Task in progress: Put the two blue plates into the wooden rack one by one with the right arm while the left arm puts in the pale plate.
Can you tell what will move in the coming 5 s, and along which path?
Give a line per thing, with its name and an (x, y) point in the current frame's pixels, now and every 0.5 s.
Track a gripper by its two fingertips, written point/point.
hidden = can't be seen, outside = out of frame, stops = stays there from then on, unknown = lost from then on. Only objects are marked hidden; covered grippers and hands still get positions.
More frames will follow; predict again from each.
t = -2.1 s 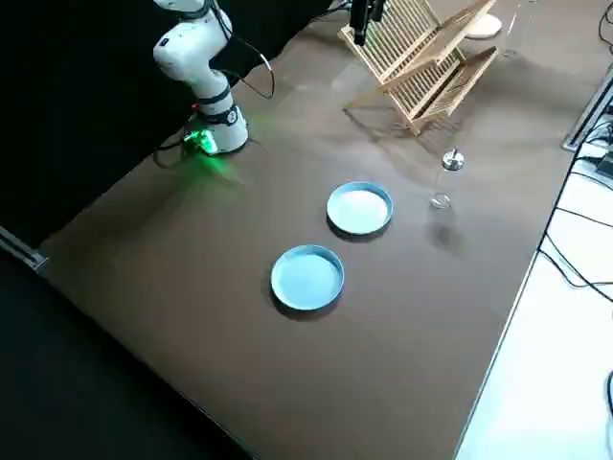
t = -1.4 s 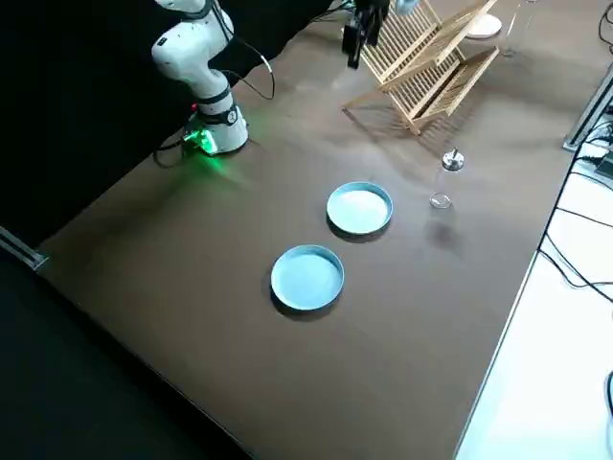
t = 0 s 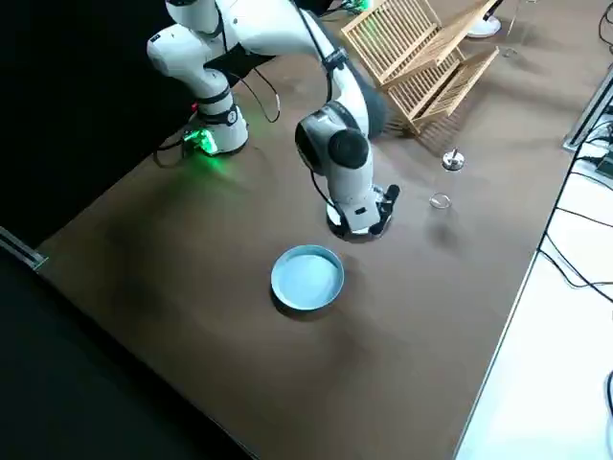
blue plate: (359, 208) (359, 208) (361, 208) (359, 198) (352, 170) (349, 100) (348, 40) (361, 41) (374, 41) (385, 42) (385, 47)
pale plate: (480, 26) (478, 26) (477, 26) (478, 18) (481, 5) hidden hidden hidden hidden (419, 16) (418, 17)
left gripper: (348, 226)/(351, 210) (349, 232)/(354, 216) (351, 231)/(354, 222) (350, 220)/(352, 215) (348, 193)/(349, 189) (346, 121)/(348, 116) (346, 57)/(348, 53) (356, 50)/(359, 47) (366, 43)/(369, 40) (373, 38)/(378, 36) (371, 44)/(381, 40)

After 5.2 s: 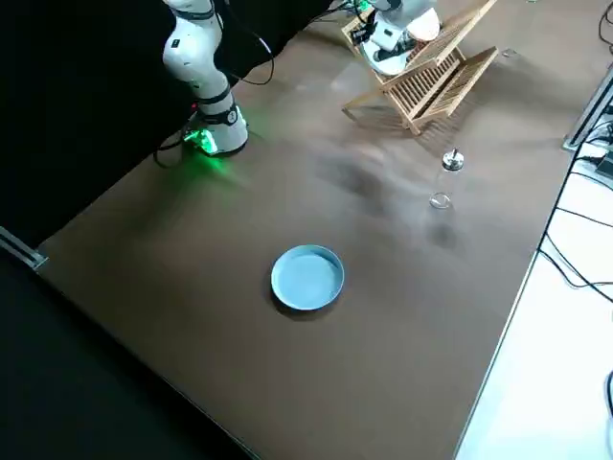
blue plate: (307, 277) (307, 277) (307, 277) (307, 277) (307, 277) (307, 277) (309, 269) (313, 253) (315, 209) (315, 124) (336, 85)
left gripper: (370, 46)/(382, 41) (363, 78)/(364, 67) (346, 125)/(343, 110) (316, 195)/(321, 181) (285, 264)/(298, 251) (275, 293)/(289, 283) (281, 287)/(290, 280) (288, 272)/(294, 268) (295, 231)/(299, 228) (304, 151)/(308, 147) (326, 103)/(330, 100)

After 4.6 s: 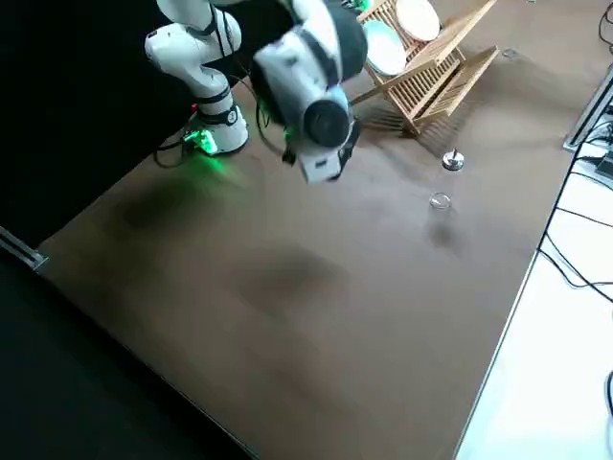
blue plate: (315, 106) (341, 79) (368, 52) (385, 37) (385, 45) stops
left gripper: (306, 135)/(309, 131) (331, 95)/(335, 92) (356, 55)/(360, 52) (373, 31)/(377, 29) (374, 40)/(377, 38) (374, 42)/(378, 40) (371, 42)/(383, 37) (370, 34)/(384, 28) (368, 30)/(378, 23) (361, 39)/(364, 29) (354, 48)/(350, 34)

